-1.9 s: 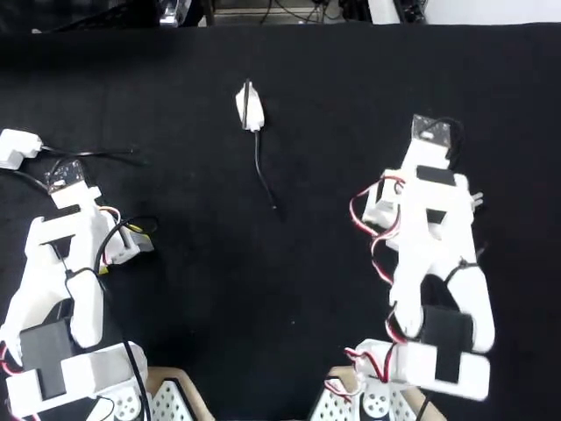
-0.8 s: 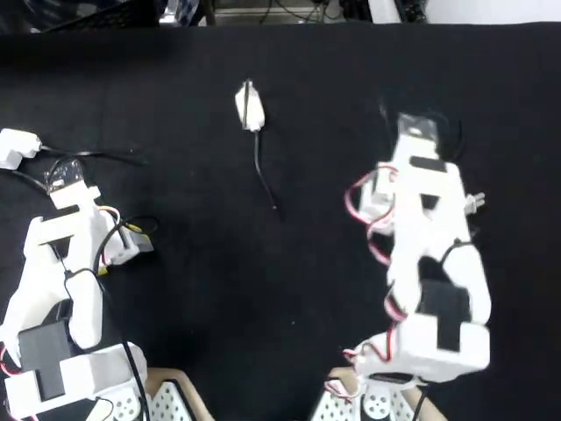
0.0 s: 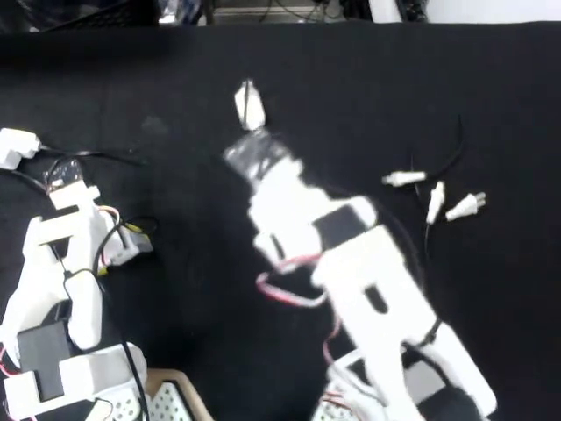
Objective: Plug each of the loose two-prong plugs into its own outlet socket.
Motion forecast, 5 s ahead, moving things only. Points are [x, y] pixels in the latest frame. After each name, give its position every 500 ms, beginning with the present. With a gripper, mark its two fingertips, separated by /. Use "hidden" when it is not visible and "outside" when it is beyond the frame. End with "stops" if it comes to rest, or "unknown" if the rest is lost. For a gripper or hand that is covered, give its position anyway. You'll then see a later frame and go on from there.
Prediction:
white outlet socket with black cord: hidden [240, 257] hidden hidden hidden [265, 252] [257, 249] [249, 245] [240, 245] [231, 244] [229, 244]
left gripper: [97, 263]/[104, 272] [107, 247]/[137, 258] [146, 231]/[182, 248] [184, 215]/[227, 238] [158, 208]/[206, 217] [115, 206]/[168, 196] [115, 206]/[168, 196] [112, 207]/[166, 197] [93, 210]/[149, 199] [74, 213]/[132, 200] [38, 240]/[96, 217]
right gripper: [266, 218]/[281, 204] [243, 267]/[256, 248] [247, 266]/[260, 247] [252, 265]/[264, 247] [259, 264]/[270, 245] [264, 263]/[275, 243] [257, 259]/[268, 239] [250, 256]/[260, 235] [243, 256]/[250, 234] [237, 255]/[241, 233] [235, 255]/[238, 232]

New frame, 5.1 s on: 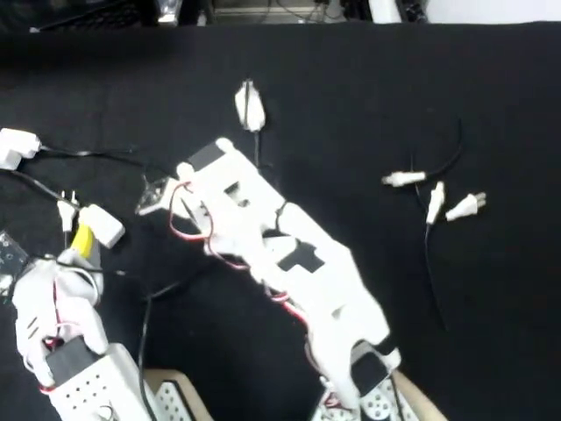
white outlet socket with black cord: [229, 244] [232, 241] hidden hidden hidden hidden hidden [290, 246] [282, 241] [272, 236] [262, 230]
left gripper: [26, 250]/[85, 223] [10, 270]/[60, 237] [8, 271]/[60, 237] [83, 232]/[151, 223] [80, 232]/[146, 231] [52, 245]/[111, 244] [46, 247]/[104, 246] stops
right gripper: [235, 255]/[238, 232] [236, 252]/[240, 229] [216, 193]/[221, 172] [219, 165]/[226, 144] [240, 180]/[249, 160] [263, 204]/[275, 185] [277, 238]/[292, 223] [278, 243]/[296, 233] [276, 243]/[295, 230] [275, 244]/[293, 226] [274, 245]/[291, 221]

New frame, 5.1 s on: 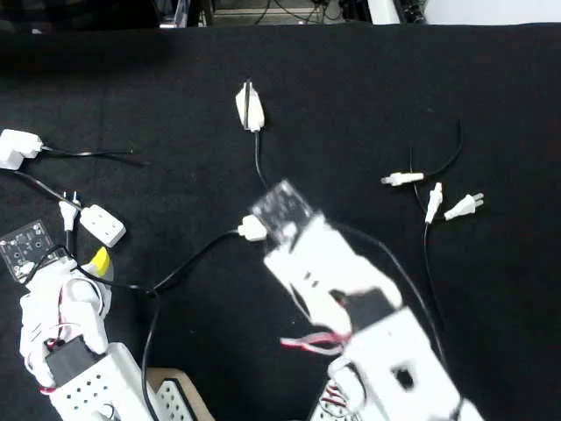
white outlet socket with black cord: [259, 229] [253, 227] [247, 224] hidden hidden hidden hidden hidden hidden hidden hidden
left gripper: [46, 247]/[104, 246] [46, 247]/[103, 246] [46, 247]/[103, 246] [48, 247]/[106, 247] [50, 247]/[108, 247] [50, 247]/[108, 247] [50, 247]/[108, 247] [65, 244]/[122, 245] [138, 226]/[193, 232] [190, 213]/[237, 221] [210, 210]/[241, 215]
right gripper: [273, 245]/[291, 220] [262, 241]/[274, 214] [250, 237]/[257, 208] [246, 244]/[250, 219] [245, 255]/[249, 232] [247, 261]/[251, 239] [248, 256]/[251, 234] [244, 233]/[248, 211] [240, 180]/[246, 159] [236, 149]/[244, 129] [233, 152]/[243, 132]

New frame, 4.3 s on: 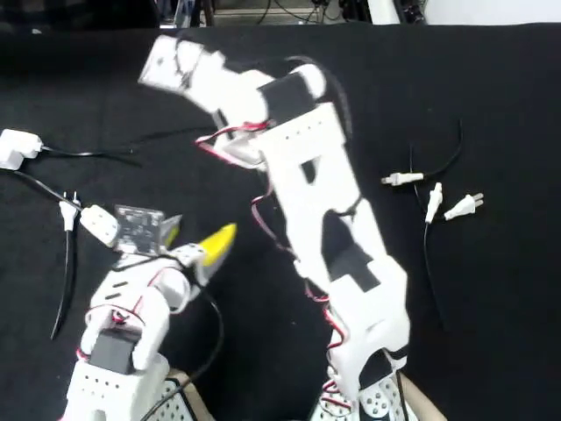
white outlet socket with black cord: hidden hidden hidden hidden hidden hidden hidden [238, 215] [273, 304] stops
left gripper: [181, 215]/[235, 224] [202, 211]/[240, 218] [222, 208]/[244, 212] [242, 204]/[249, 206] [248, 213]/[255, 217] [267, 234]/[274, 239] [253, 225]/[259, 230] [205, 193]/[211, 197] [175, 196]/[181, 199] [143, 200]/[149, 201] [124, 202]/[130, 202]
right gripper: [237, 148]/[245, 127] [234, 151]/[243, 131] [231, 153]/[242, 134] [228, 156]/[241, 138] [228, 180]/[242, 162] [224, 198]/[236, 179] [228, 202]/[243, 183] [242, 205]/[261, 183] [267, 209]/[289, 187] [271, 264]/[282, 236] [276, 307]/[277, 276]

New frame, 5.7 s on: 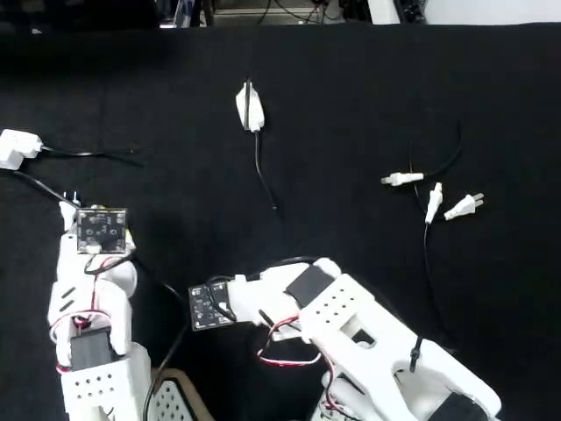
left gripper: [98, 214]/[104, 214] [89, 222]/[96, 222] [89, 222]/[96, 222] [89, 222]/[96, 222] [89, 222]/[96, 222] [89, 222]/[96, 222] [89, 221]/[95, 221] [89, 220]/[95, 220] [144, 209]/[151, 210] [245, 213]/[251, 216] [267, 217]/[273, 221]
right gripper: [278, 316]/[274, 291] [267, 312]/[266, 289] [262, 309]/[260, 286] [257, 306]/[254, 283] [257, 300]/[252, 278] [244, 278]/[240, 255] [231, 248]/[230, 225] [243, 210]/[249, 187] [265, 157]/[277, 138] [264, 135]/[280, 118] [245, 153]/[261, 136]

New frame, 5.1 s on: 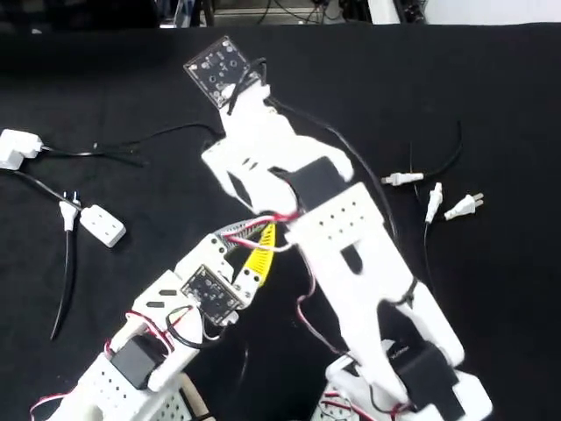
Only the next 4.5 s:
white outlet socket with black cord: hidden hidden [264, 249] [264, 265] [264, 268] [264, 268] [263, 268] [258, 268] hidden hidden
left gripper: [267, 218]/[273, 221] [248, 213]/[255, 218] [235, 195]/[239, 201] [175, 195]/[180, 197] [131, 205]/[138, 206] [124, 208]/[131, 209] [124, 208]/[131, 209] [124, 208]/[131, 209] [128, 207]/[134, 208] [130, 206]/[136, 208]
right gripper: [240, 158]/[257, 141] [241, 193]/[258, 175] [253, 197]/[276, 175] [282, 193]/[309, 174] [275, 262]/[282, 233] [268, 285]/[265, 255] [265, 280]/[261, 255] [263, 273]/[260, 251] [254, 251]/[257, 228] [249, 237]/[256, 215]

